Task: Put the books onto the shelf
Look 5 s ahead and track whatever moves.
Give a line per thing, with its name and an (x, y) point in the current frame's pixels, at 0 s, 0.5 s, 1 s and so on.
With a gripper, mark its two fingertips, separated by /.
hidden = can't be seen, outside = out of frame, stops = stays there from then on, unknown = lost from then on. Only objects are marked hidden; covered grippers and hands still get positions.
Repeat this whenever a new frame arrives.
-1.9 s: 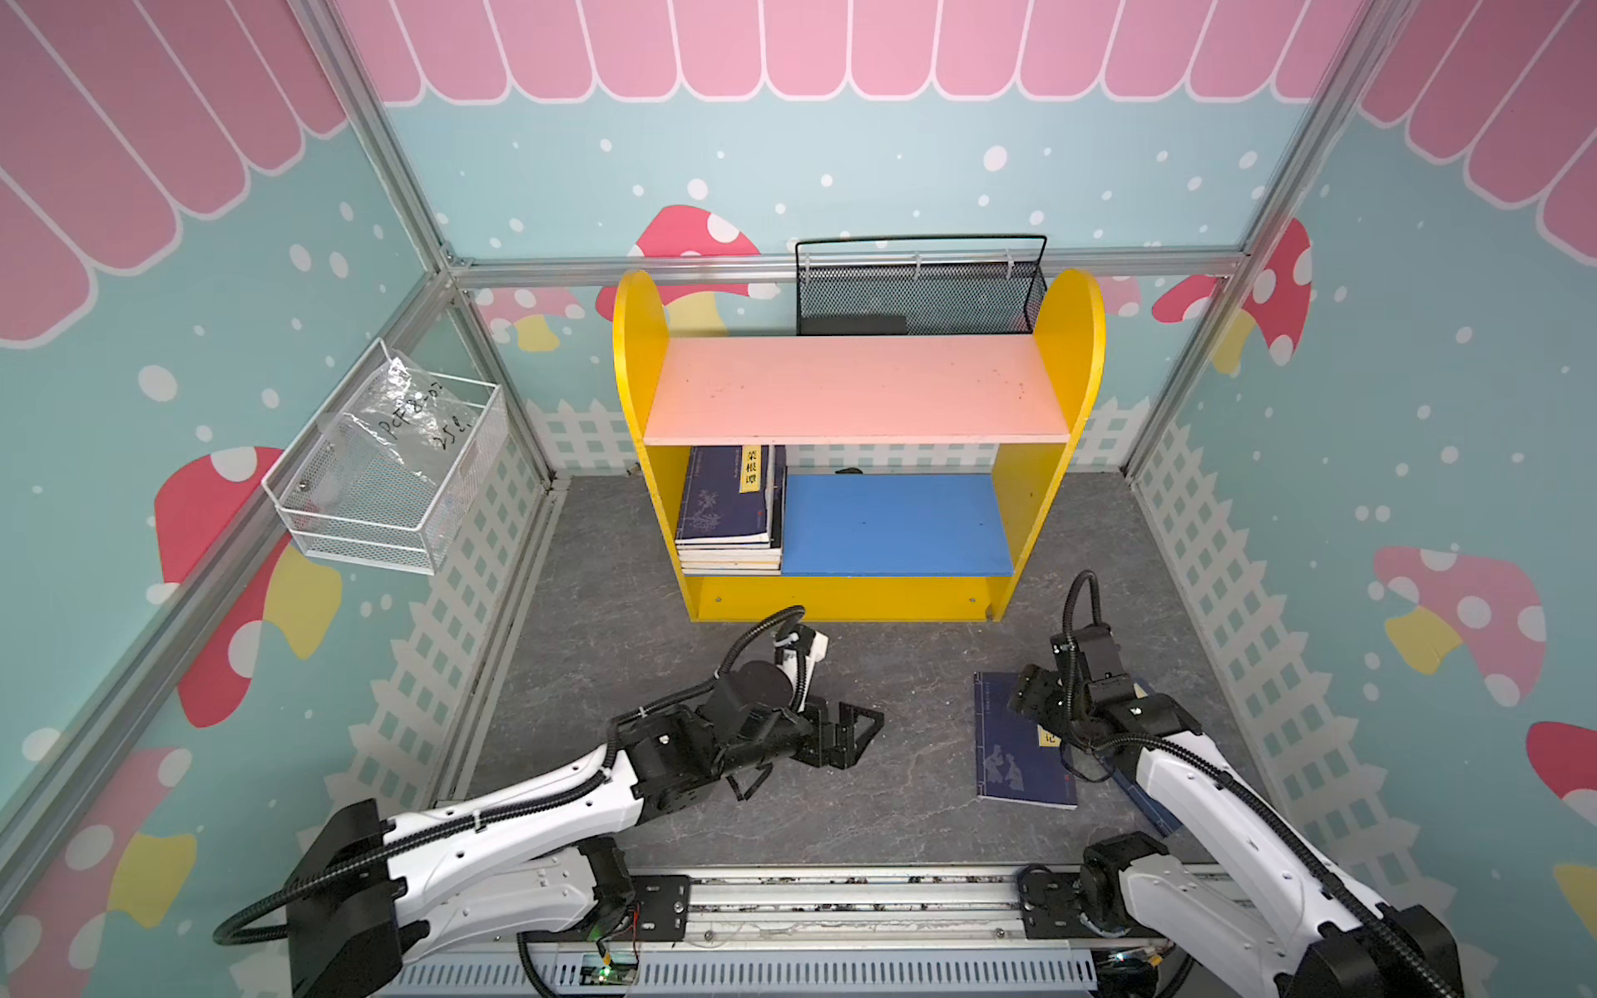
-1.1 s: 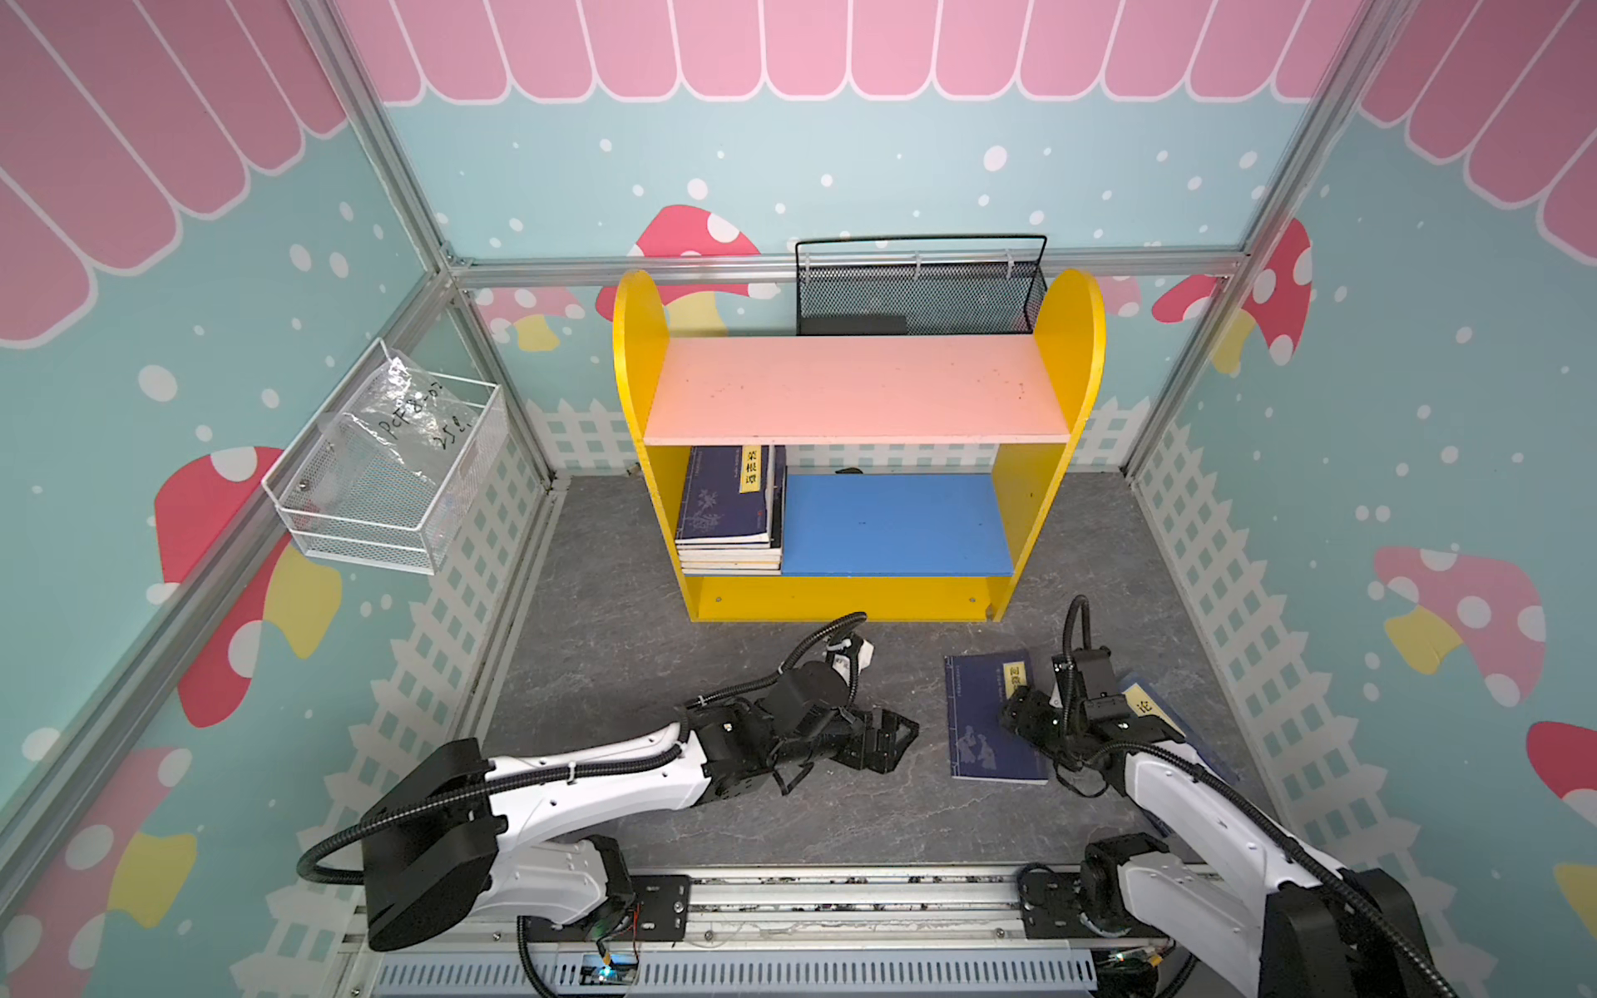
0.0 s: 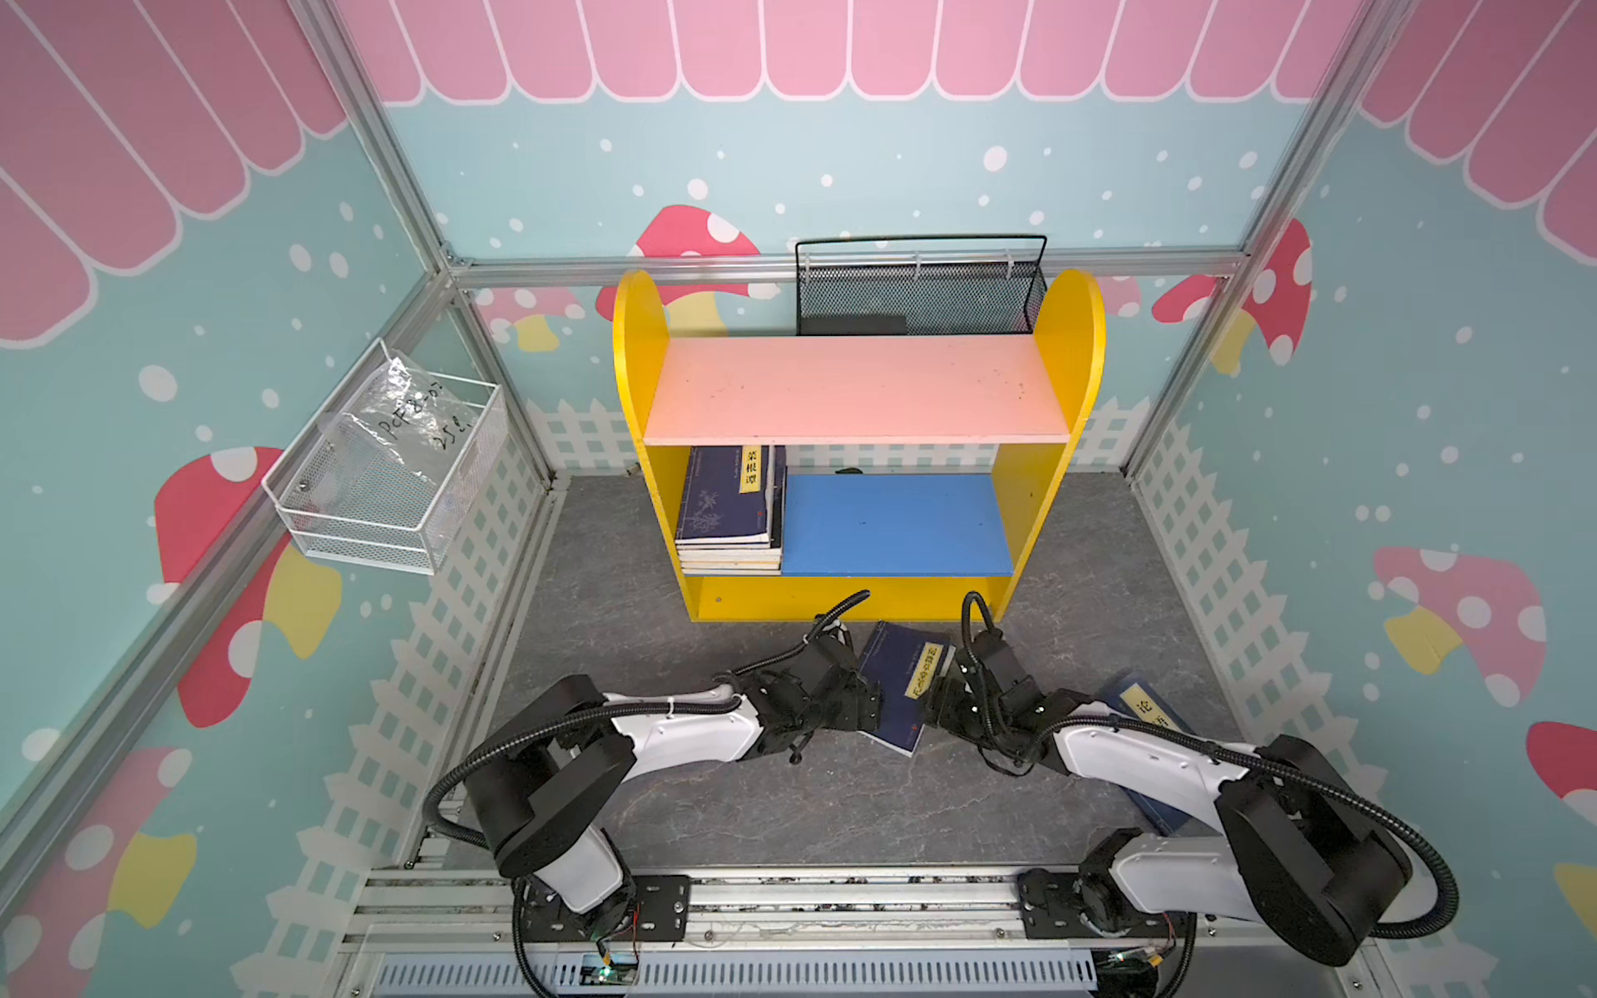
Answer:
dark purple book with yellow label: (901, 689) (901, 689) (871, 691) (863, 686) (855, 682) (841, 683) (831, 686) (823, 666) (815, 641) (819, 618) (843, 612)
left gripper: (883, 699)/(876, 716) (898, 701)/(891, 719) (883, 716)/(873, 734) (872, 704)/(862, 723) (861, 671)/(851, 693) (858, 663)/(848, 683) (844, 678)/(836, 696) (827, 672)/(819, 687) (809, 661)/(802, 672) (802, 649)/(794, 659) (821, 642)/(812, 652)
right gripper: (923, 716)/(933, 694) (916, 694)/(928, 676) (893, 691)/(906, 674) (886, 691)/(896, 674) (878, 691)/(886, 674) (866, 691)/(877, 676) (857, 693)/(870, 678) (846, 680)/(858, 674) (833, 664)/(846, 669) (828, 655)/(840, 666) (846, 668)/(859, 676)

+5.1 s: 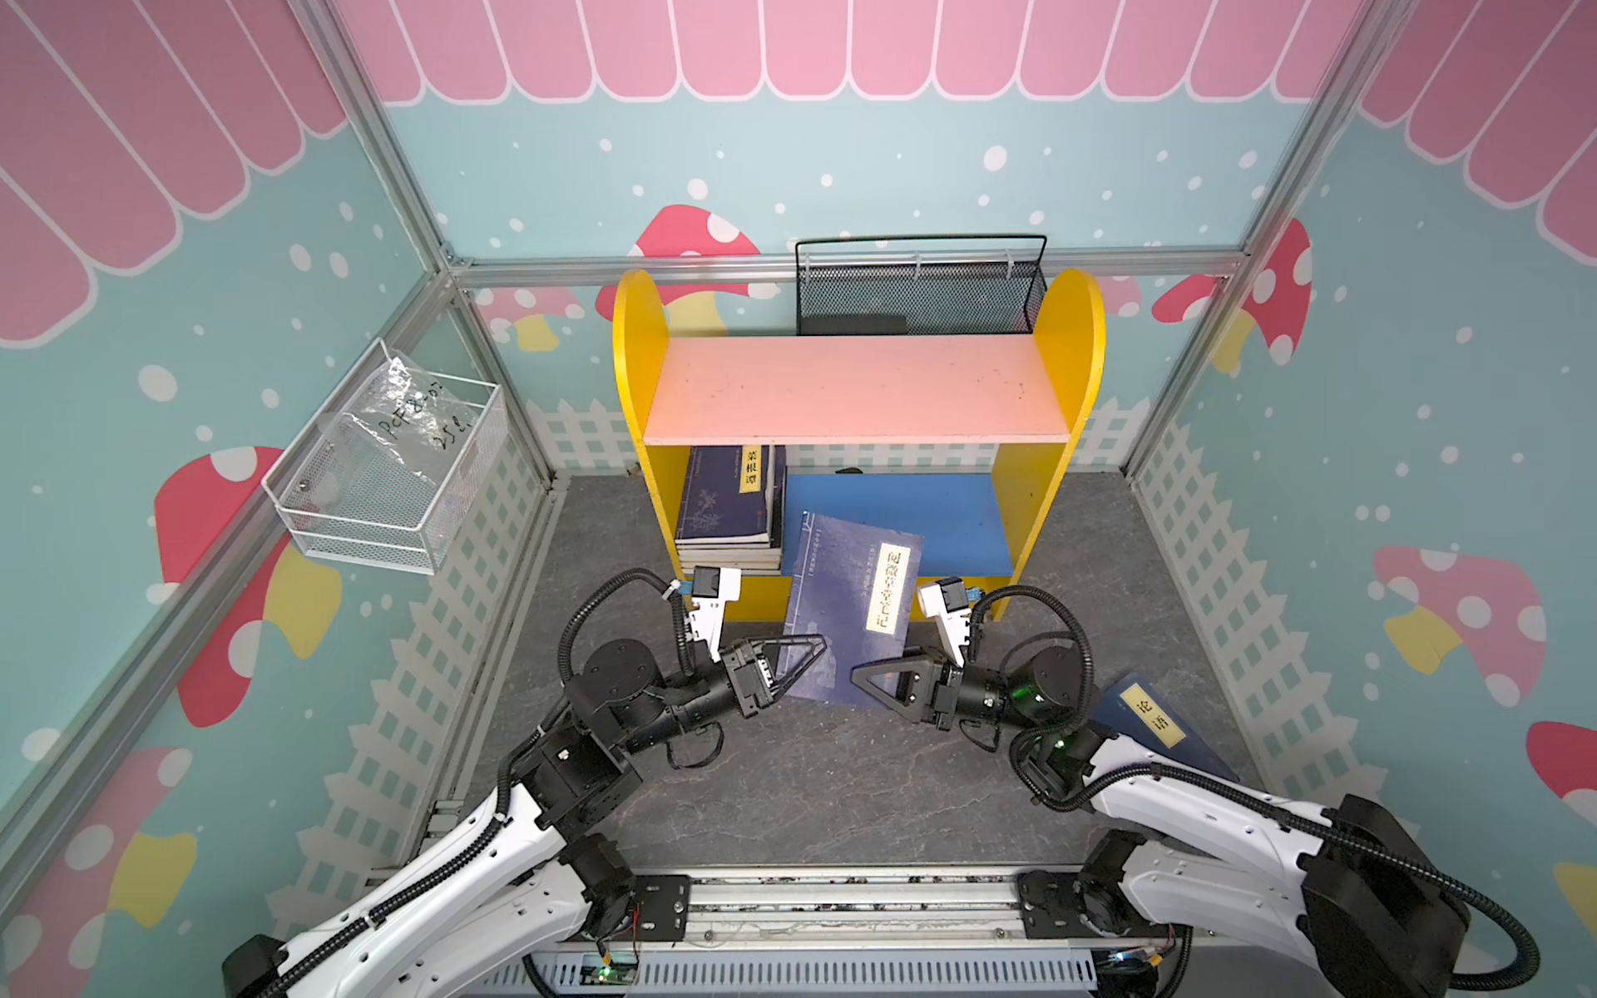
dark purple book with yellow label: (848, 611) (858, 604) (852, 583) (846, 562) (819, 537) (779, 509) (746, 485) (742, 478) (735, 475) (730, 478) (724, 482)
left gripper: (826, 641)/(816, 651) (833, 634)/(823, 644) (785, 623)/(757, 626) (736, 613)/(690, 608) (706, 614)/(652, 607) (688, 622)/(632, 616) (673, 629)/(616, 625) (673, 632)/(615, 629) (689, 634)/(619, 632) stops
right gripper: (851, 671)/(863, 679) (868, 664)/(881, 671) (858, 637)/(870, 645) (848, 610)/(860, 619) (825, 578)/(837, 588) (795, 544)/(806, 554) (773, 514)/(782, 524) (777, 502)/(785, 515) (767, 497)/(777, 510) (757, 502)/(768, 513) (747, 506)/(759, 517)

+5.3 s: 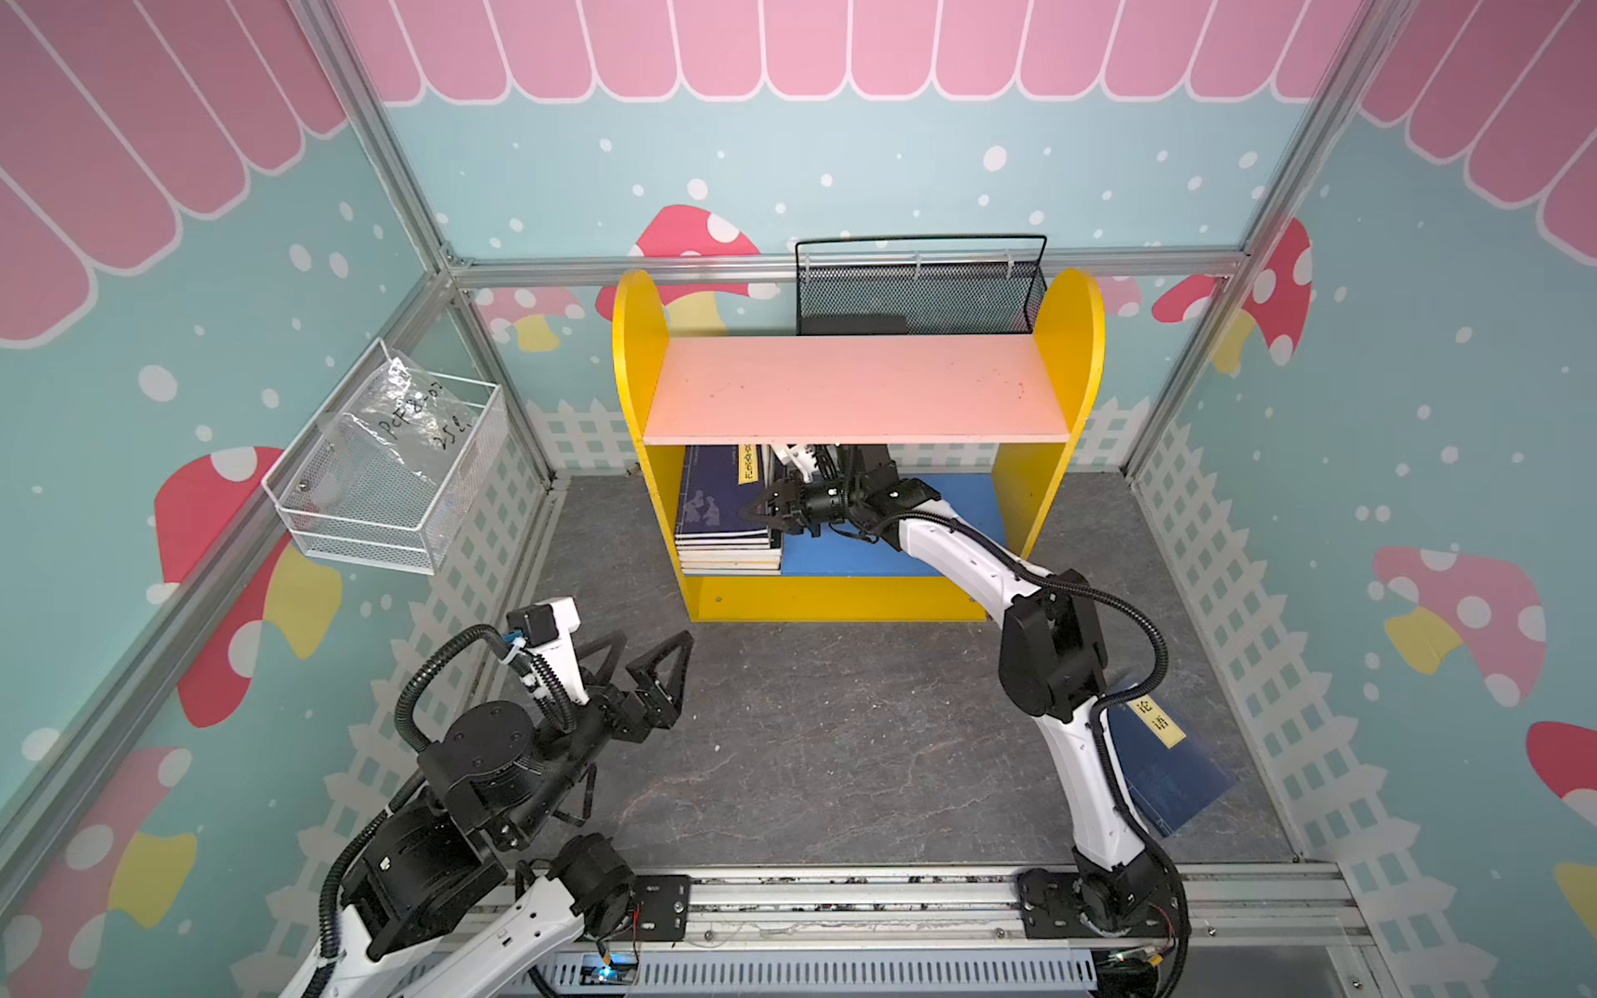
left gripper: (689, 634)/(621, 636) (683, 633)/(615, 637) (676, 632)/(609, 638) (674, 631)/(606, 639) (674, 633)/(608, 639) (687, 632)/(619, 639) (728, 612)/(681, 620) (731, 568)/(693, 574) (735, 543)/(695, 550) (731, 528)/(696, 536) (726, 521)/(696, 531)

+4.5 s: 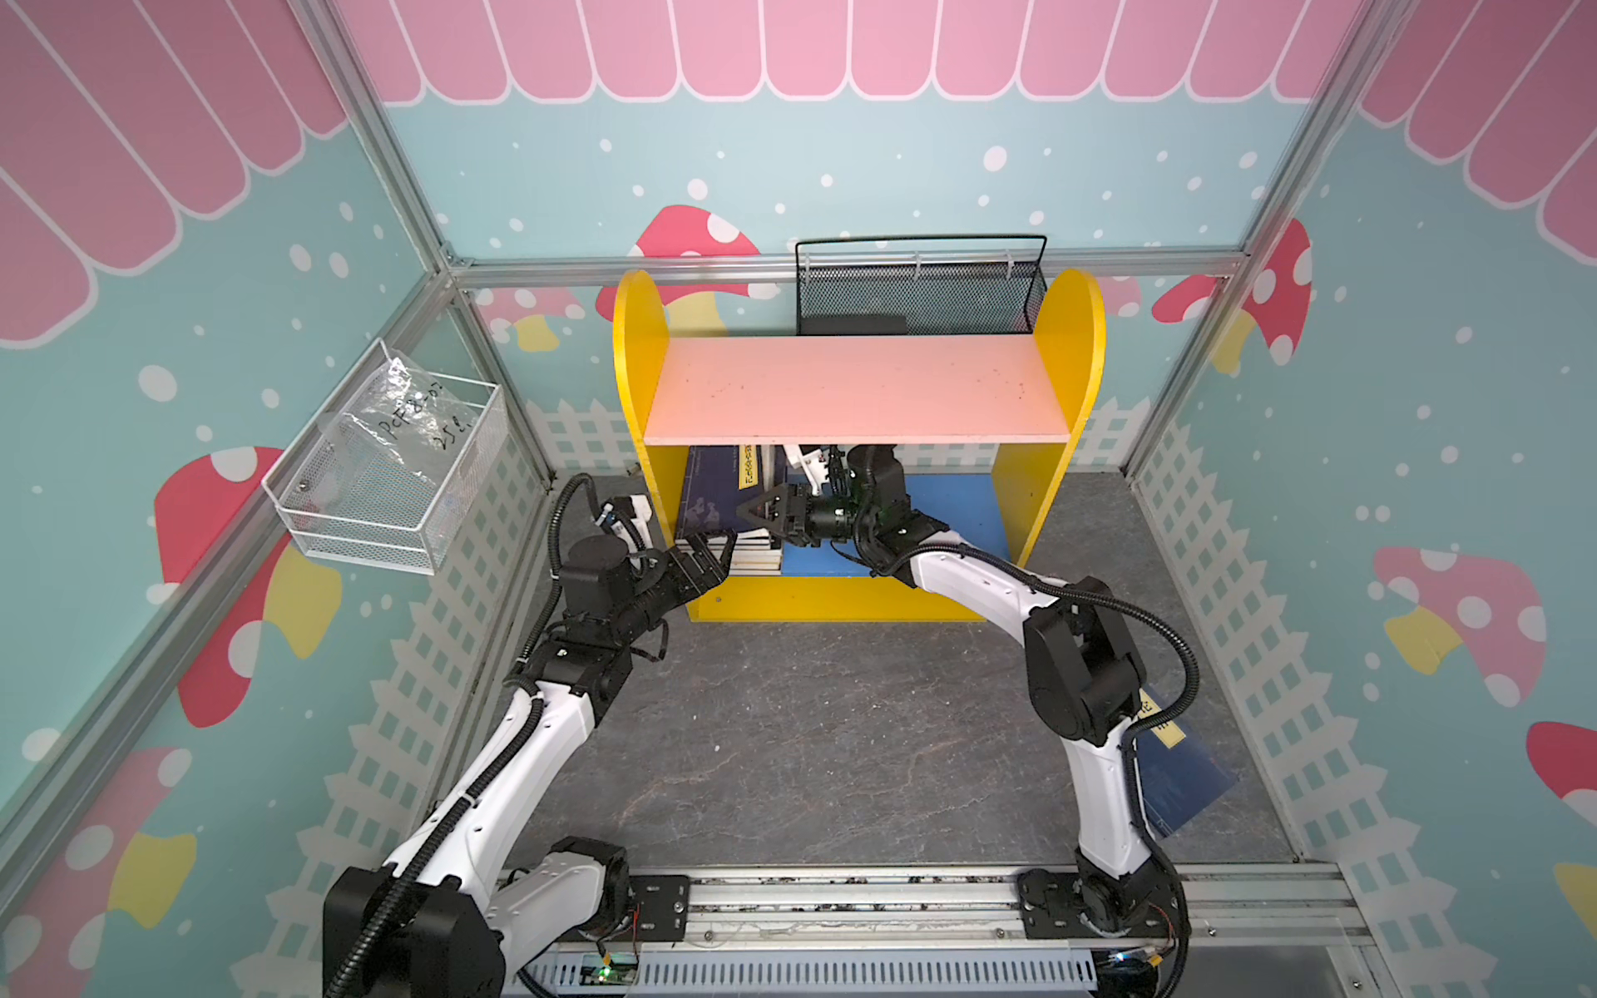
left gripper: (731, 529)/(696, 536) (726, 521)/(696, 531) (726, 516)/(699, 529) (724, 518)/(697, 529) (702, 521)/(676, 534) (692, 527)/(667, 540) (690, 535)/(666, 548) (697, 551)/(676, 563) (790, 619)/(772, 629) (862, 655)/(845, 663) (883, 654)/(866, 661)
right gripper: (734, 509)/(746, 519) (734, 509)/(746, 519) (734, 509)/(746, 519) (734, 509)/(746, 519) (739, 509)/(752, 519) (750, 511)/(763, 521) (772, 516)/(784, 525) (832, 554)/(846, 560) (993, 630)/(1012, 622) (1133, 715)/(1150, 695) (1187, 776)/(1202, 745)

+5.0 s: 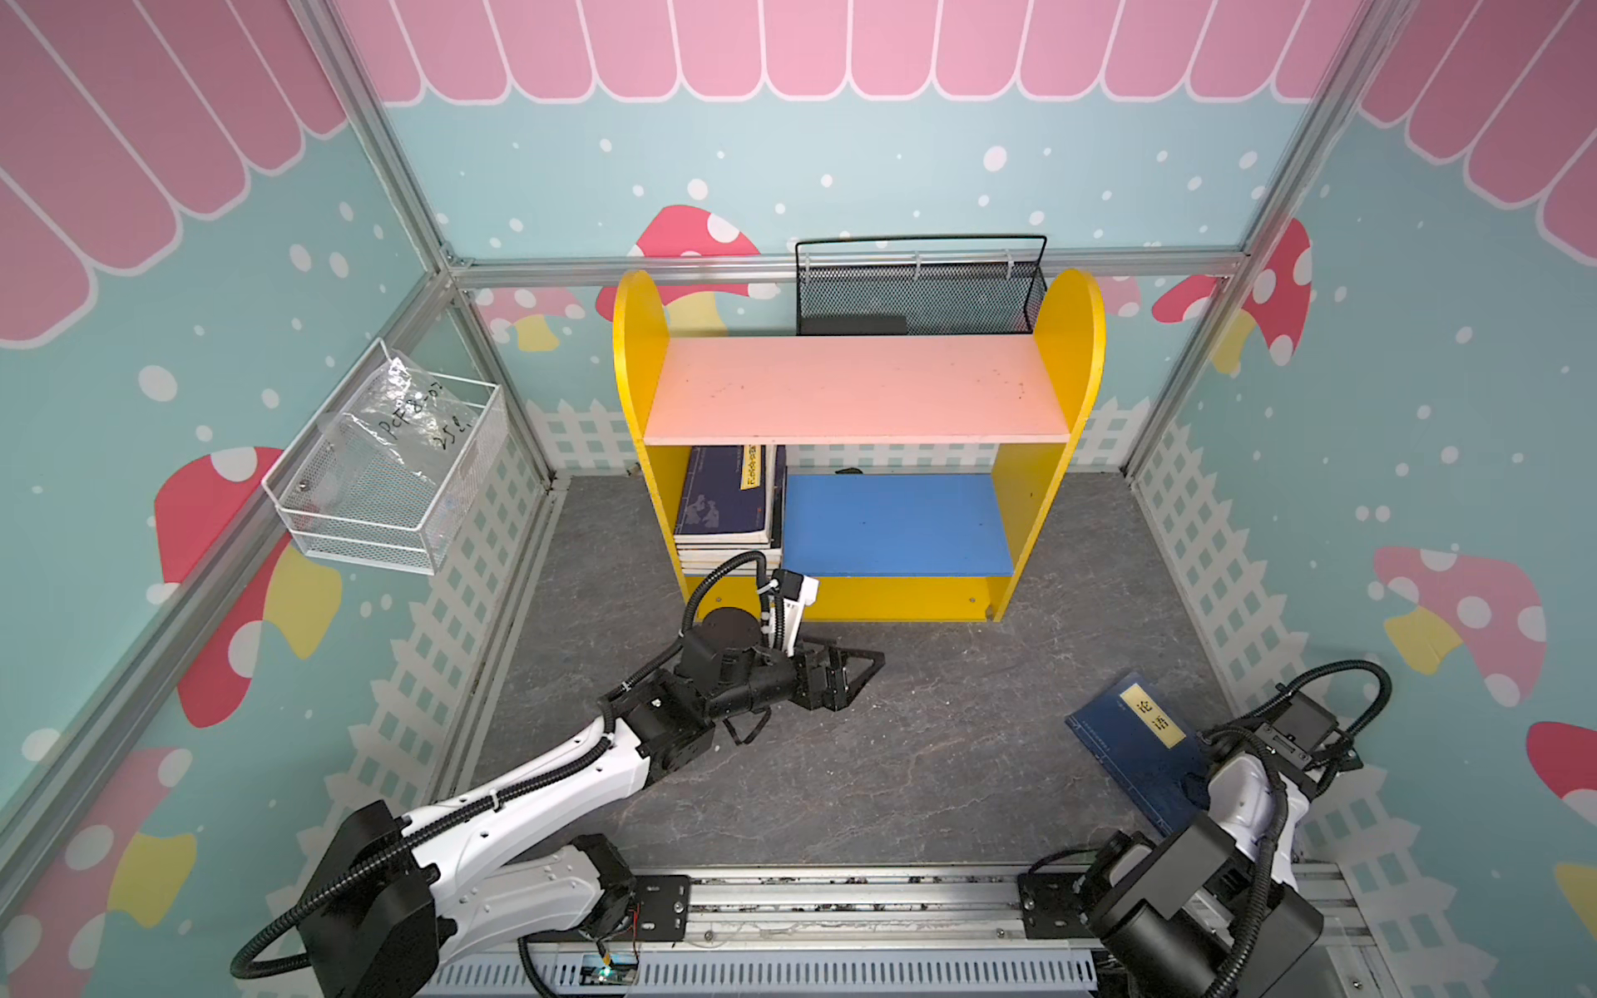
blue book with yellow label: (1150, 753) (1130, 744) (1056, 708) (993, 681) (957, 674) (951, 674) (951, 674) (944, 677) (913, 677) (902, 672) (884, 673)
left gripper: (883, 654)/(866, 661) (886, 654)/(868, 661) (882, 647)/(864, 657) (873, 644)/(857, 654) (871, 648)/(856, 658) (883, 669)/(870, 679) (910, 698)/(899, 712) (926, 690)/(916, 710) (922, 680)/(912, 700) (904, 648)/(895, 671) (903, 653)/(891, 676)
right gripper: (1188, 778)/(1203, 746) (1173, 756)/(1180, 729) (1106, 729)/(1116, 704) (1027, 722)/(1043, 701) (987, 673)/(1000, 649) (997, 663)/(1013, 636) (981, 678)/(992, 656) (962, 676)/(974, 658) (935, 683)/(942, 663) (917, 681)/(924, 661) (909, 683)/(916, 666)

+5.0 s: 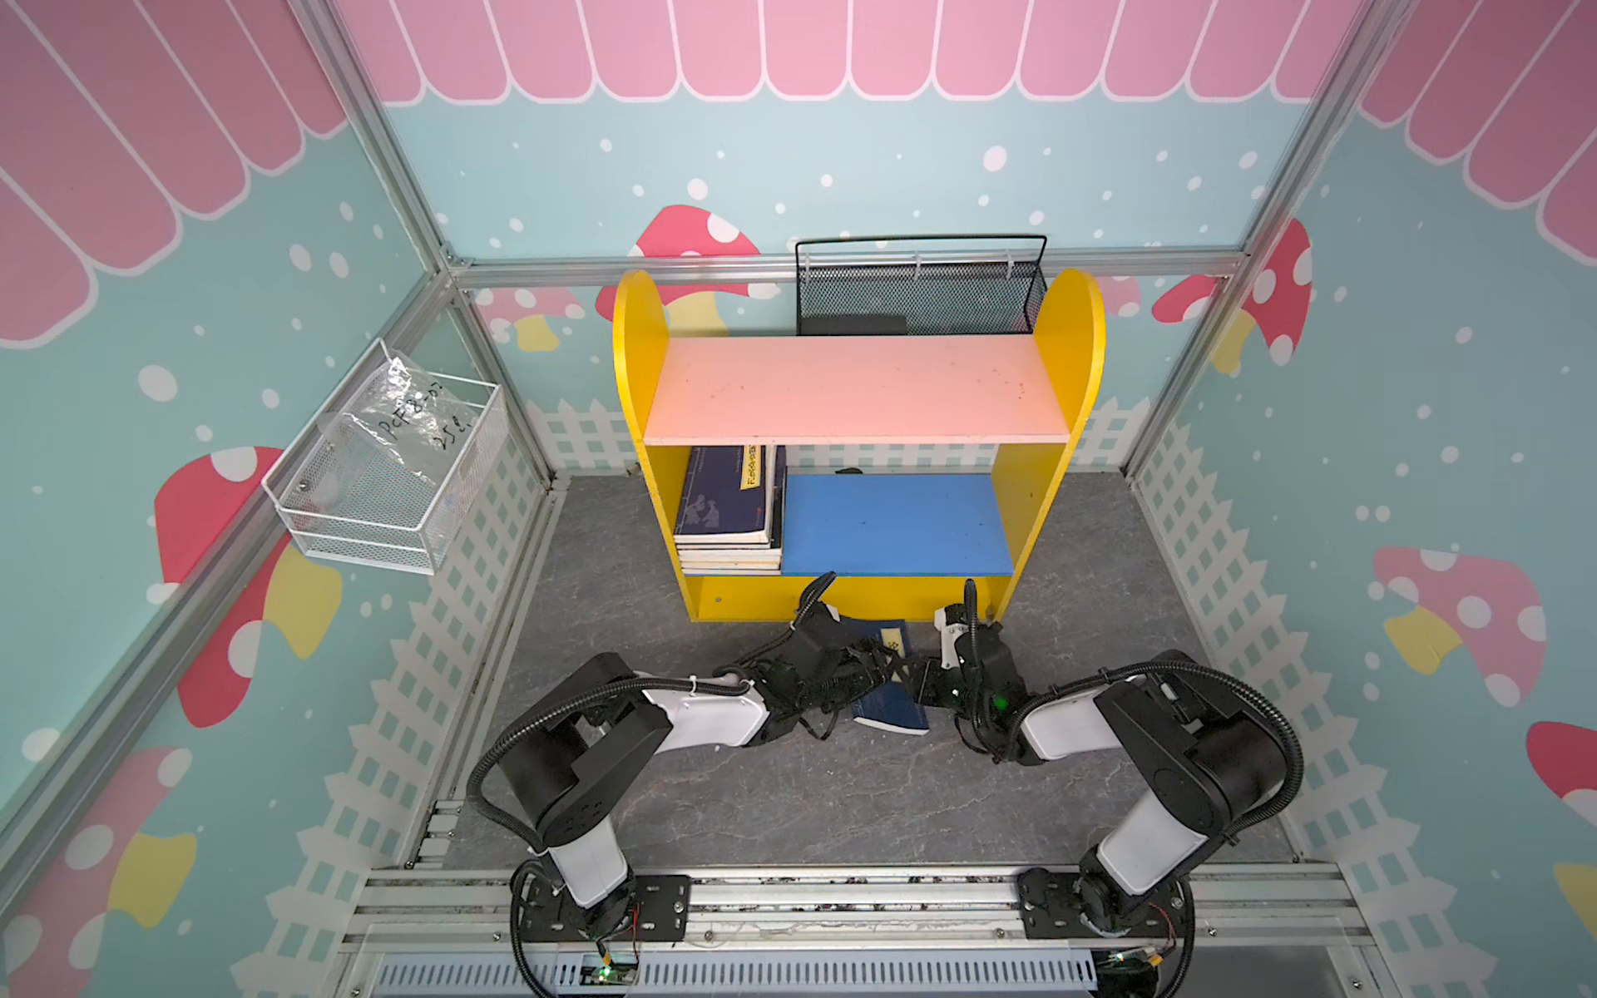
blue book with yellow label: (883, 674) (873, 671) (858, 641) (865, 621) (861, 601) (849, 590) (847, 586) (849, 583) (851, 579) (814, 532) (769, 482)
left gripper: (903, 654)/(891, 676) (866, 671)/(861, 689) (842, 647)/(833, 659) (842, 630)/(832, 640) (839, 613)/(829, 623) (833, 603)/(823, 613) (816, 597)/(798, 603) (794, 591)/(763, 591) (772, 584)/(728, 580) (699, 589)/(642, 593) (649, 607)/(594, 617)
right gripper: (908, 684)/(916, 666) (901, 686)/(911, 669) (888, 636)/(901, 637) (875, 634)/(890, 641) (873, 648)/(888, 654) (872, 651)/(887, 656) (869, 649)/(884, 654) (866, 645)/(881, 652) (864, 641)/(879, 649) (824, 593)/(839, 602) (781, 528)/(794, 538)

